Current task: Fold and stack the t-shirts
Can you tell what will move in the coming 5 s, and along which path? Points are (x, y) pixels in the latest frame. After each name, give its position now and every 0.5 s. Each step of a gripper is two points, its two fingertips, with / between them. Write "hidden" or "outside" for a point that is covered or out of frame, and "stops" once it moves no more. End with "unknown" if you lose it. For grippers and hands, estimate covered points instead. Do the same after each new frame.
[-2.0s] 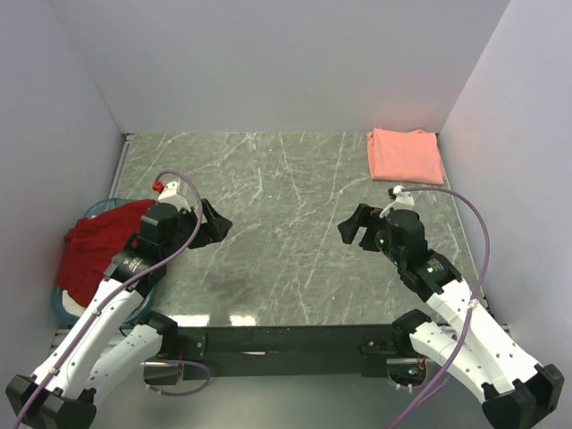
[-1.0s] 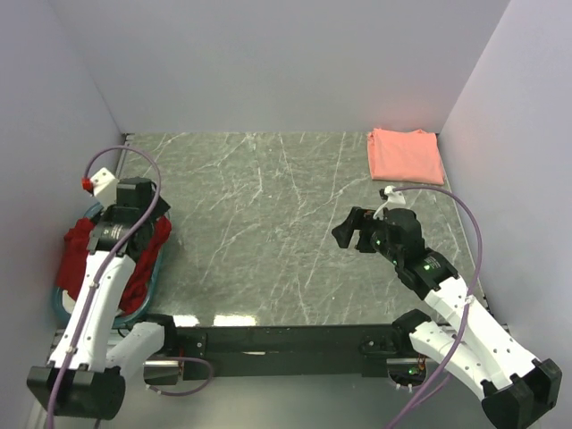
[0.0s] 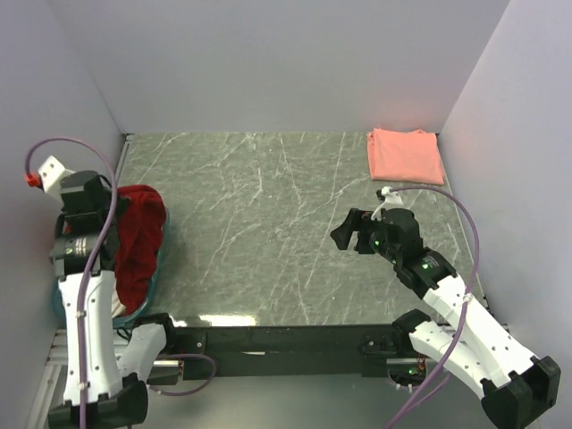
dark red t-shirt: (120, 243) (179, 195) (278, 216) (300, 236) (300, 238) (300, 238) (300, 238) (300, 238) (296, 237) stops
robot's left gripper: (114, 196)/(114, 196) (175, 121)/(175, 121) (301, 198)/(304, 198) (285, 208)/(306, 203) (233, 239)/(249, 231) (235, 252)/(248, 245) (243, 250)/(247, 248) (237, 231)/(237, 231) (217, 215)/(217, 215) (214, 219)/(214, 219) (212, 220)/(212, 220)
robot's right gripper: (333, 232)/(356, 234) (331, 225)/(354, 226) (333, 224)/(356, 225) (329, 237)/(348, 237) (304, 251)/(324, 248) (274, 252)/(293, 246) (276, 257)/(289, 251) (313, 228)/(313, 228) (296, 237)/(304, 235) (273, 255)/(286, 249) (293, 241)/(293, 241)

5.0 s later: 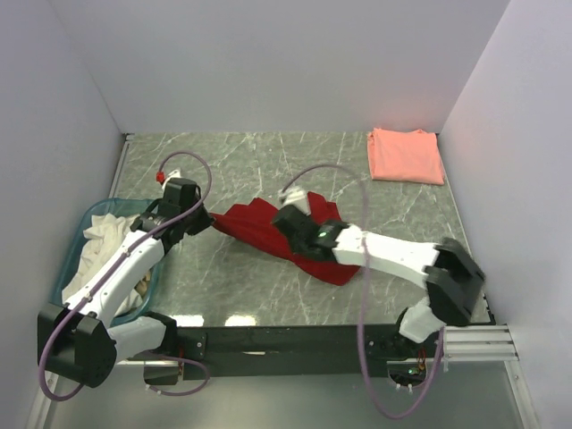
dark red t-shirt: (295, 237) (295, 225) (294, 204) (306, 212) (304, 220) (290, 220) (290, 218) stops
robot's left gripper: (211, 219)/(211, 219) (195, 181)/(195, 181) (165, 141)/(165, 141) (125, 120)/(125, 120) (167, 109)/(167, 109) (196, 144)/(210, 132) (180, 209)/(193, 190) (177, 265)/(186, 249) (184, 277)/(193, 263) (189, 274)/(191, 269) (186, 261)/(186, 261)
robot's right gripper: (297, 237)/(297, 237) (370, 187)/(370, 187) (430, 165)/(430, 165) (486, 162)/(486, 162) (423, 138)/(423, 138) (378, 138)/(393, 146) (377, 194)/(391, 204) (380, 232)/(391, 242) (380, 236)/(391, 247) (382, 244)/(394, 255) (383, 249)/(394, 260)

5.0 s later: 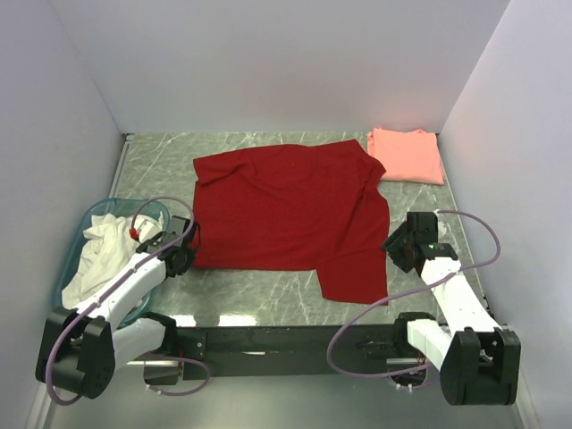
dark red t-shirt: (291, 214) (291, 214) (291, 214) (291, 214) (291, 212) (293, 210) (293, 213) (295, 214) (293, 204) (291, 199) (291, 198)
robot's left gripper: (186, 261)/(186, 261) (184, 258)/(184, 258) (184, 258)/(184, 258) (183, 257)/(183, 257) (183, 252)/(183, 252) (181, 250)/(181, 250) (177, 253)/(177, 253) (183, 248)/(183, 248) (194, 220)/(194, 220) (189, 217)/(189, 217) (191, 212)/(191, 212)
robot's right gripper: (383, 249)/(394, 260) (381, 259)/(390, 268) (377, 273)/(385, 283) (377, 281)/(378, 282) (378, 269)/(378, 269) (387, 259)/(387, 259) (391, 268)/(391, 268) (384, 251)/(384, 251) (375, 212)/(375, 212) (374, 202)/(374, 202) (378, 199)/(378, 199)

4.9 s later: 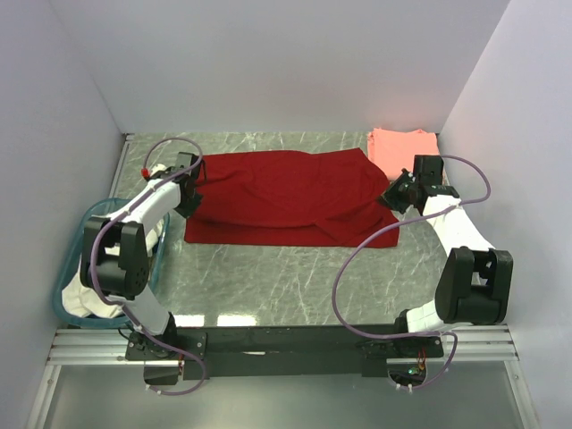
robot's left gripper: (191, 212)/(191, 212) (192, 210)/(192, 210) (194, 210)/(194, 210) (194, 206)/(194, 206) (198, 202)/(198, 202) (191, 211)/(207, 194) (204, 236)/(215, 224) stops
robot's right gripper: (377, 199)/(377, 199) (381, 198)/(381, 198) (379, 199)/(379, 199) (375, 199)/(375, 199) (377, 196)/(377, 196) (373, 192)/(380, 199) (354, 227)/(362, 234) (352, 225)/(360, 231) (352, 224)/(352, 224) (348, 193)/(348, 193) (341, 177)/(341, 177)

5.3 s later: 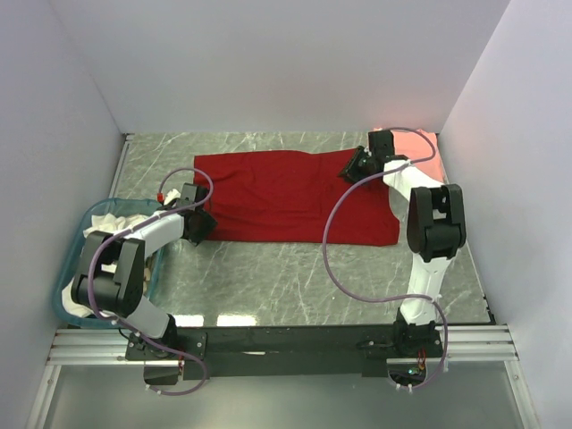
dark red t-shirt: (291, 198) (291, 198) (291, 198) (290, 198) (290, 198) (290, 198) (290, 198) (290, 198) (290, 198) (292, 201) (293, 214)
robot's left gripper: (202, 238)/(212, 229) (206, 220)/(216, 210) (207, 234)/(217, 224) (188, 238)/(198, 226) (182, 247)/(189, 236) (187, 244)/(187, 244) (184, 245)/(184, 245) (183, 247)/(188, 239) (188, 243)/(191, 240) (192, 243)/(192, 243) (183, 249)/(183, 249)
robot's right gripper: (338, 176)/(343, 180) (357, 200)/(363, 205) (380, 226)/(385, 232) (384, 222)/(389, 228) (385, 228)/(390, 234) (384, 231)/(392, 241) (384, 240)/(392, 250) (386, 240)/(389, 243) (386, 242)/(386, 242) (390, 242)/(390, 242) (399, 253)/(399, 253)

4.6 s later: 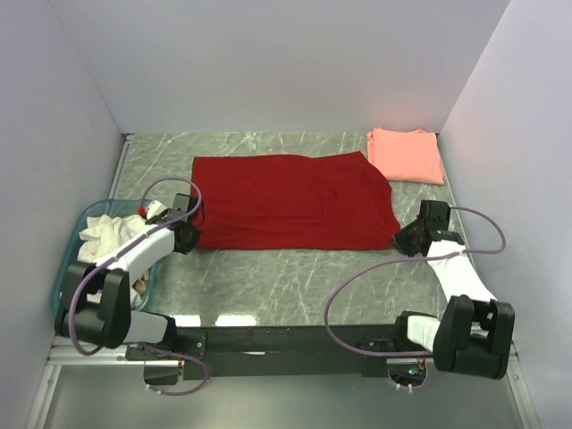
dark red t-shirt: (293, 202) (293, 217) (298, 207) (297, 219) (297, 197) (310, 124) (302, 173) (297, 203) (295, 212) (295, 217) (295, 218)
robot's left gripper: (190, 243)/(190, 243) (182, 254)/(182, 254) (172, 203)/(172, 203) (139, 177)/(139, 177) (155, 147)/(155, 147) (146, 71)/(146, 71) (184, 194)/(184, 194) (188, 250)/(188, 250) (180, 260)/(180, 260) (173, 257)/(184, 240) (177, 220)/(186, 208)
robot's right gripper: (392, 243)/(392, 243) (401, 252)/(401, 252) (415, 205)/(415, 205) (449, 185)/(449, 185) (438, 146)/(438, 146) (460, 62)/(460, 62) (405, 191)/(405, 191) (390, 261)/(390, 261) (400, 269)/(400, 269) (395, 255)/(404, 268) (368, 213)/(380, 224)

